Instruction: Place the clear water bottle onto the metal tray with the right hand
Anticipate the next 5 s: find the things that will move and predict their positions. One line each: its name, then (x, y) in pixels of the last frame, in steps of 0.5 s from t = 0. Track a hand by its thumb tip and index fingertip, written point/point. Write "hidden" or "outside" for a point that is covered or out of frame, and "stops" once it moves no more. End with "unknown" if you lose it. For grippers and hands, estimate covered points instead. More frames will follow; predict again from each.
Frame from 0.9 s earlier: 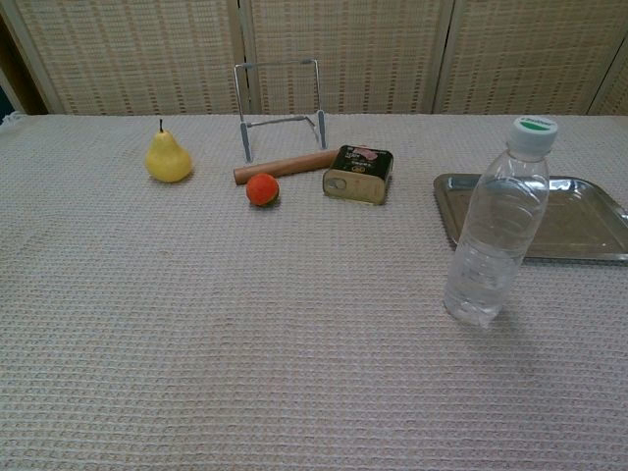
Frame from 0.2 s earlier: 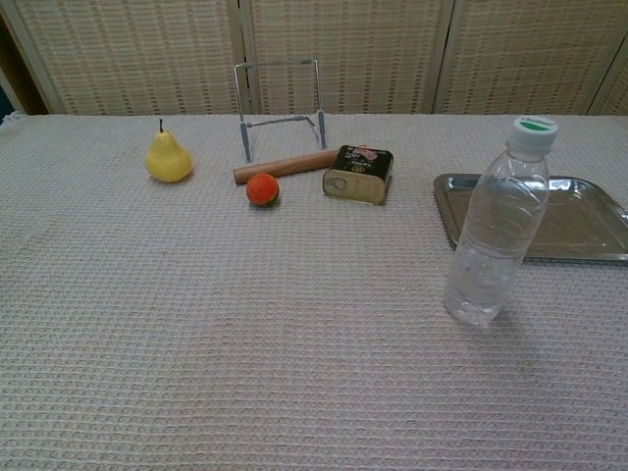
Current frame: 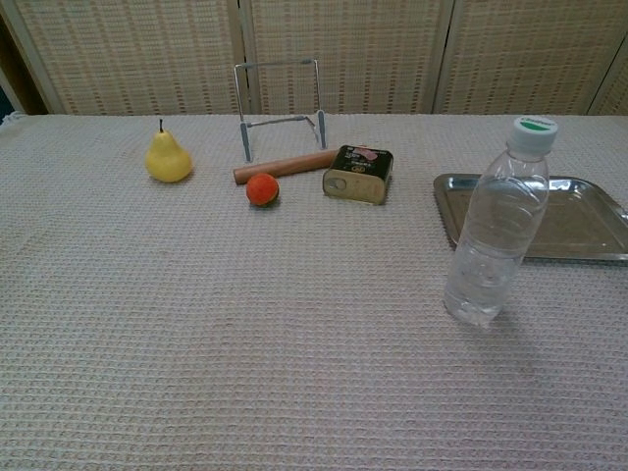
clear water bottle: (498, 226) (498, 226) (496, 225) (493, 221) (503, 210) (545, 120) (548, 109) (543, 98) (554, 102) (551, 95) (565, 126)
right robot hand: outside (579, 285)/(515, 187) (518, 276)/(470, 189) (494, 259)/(458, 203) (498, 248)/(472, 182) (536, 168)/(504, 106) (539, 158)/(506, 93) (553, 113)/(502, 83) (557, 126)/(514, 88) (536, 149)/(511, 80) (551, 174)/(531, 119)

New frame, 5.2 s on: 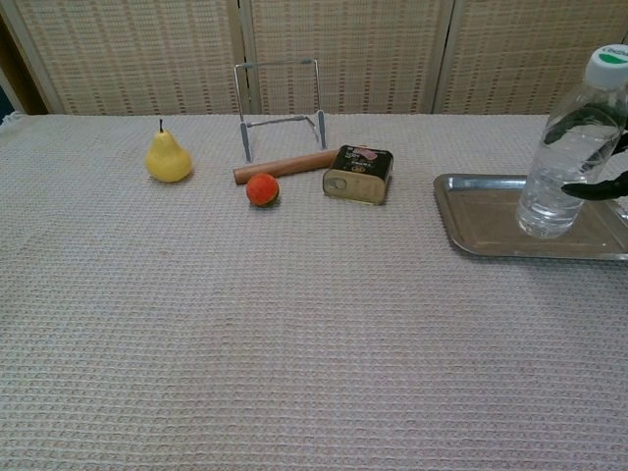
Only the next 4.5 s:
clear water bottle: (576, 144) (549, 90) (580, 104) (607, 116) (621, 133) (622, 139) (593, 168) (585, 164) (588, 164) (594, 169)
right robot hand: (562, 188)/(545, 140) (537, 147)/(510, 72) (570, 148)/(547, 86) (602, 149)/(583, 101) (620, 165)/(600, 118) (620, 170)/(603, 127) (586, 195)/(565, 157) (581, 208)/(560, 148) (605, 206)/(591, 127) (626, 209)/(621, 129)

